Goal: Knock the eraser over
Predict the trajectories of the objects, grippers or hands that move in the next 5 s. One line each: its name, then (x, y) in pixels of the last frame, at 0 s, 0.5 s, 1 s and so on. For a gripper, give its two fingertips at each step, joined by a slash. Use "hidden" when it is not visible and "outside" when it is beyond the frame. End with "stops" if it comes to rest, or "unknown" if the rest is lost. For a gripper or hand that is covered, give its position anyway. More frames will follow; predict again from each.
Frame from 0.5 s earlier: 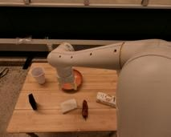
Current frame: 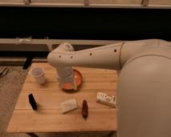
robot's right gripper: (59, 90)/(76, 88) (59, 90)/(76, 88) (59, 90)/(76, 88) (59, 90)/(76, 88) (59, 90)/(76, 88) (47, 94)/(65, 90) (28, 99)/(47, 93) (23, 98)/(42, 92) (21, 102)/(39, 95) (21, 105)/(39, 97) (26, 103)/(42, 95)

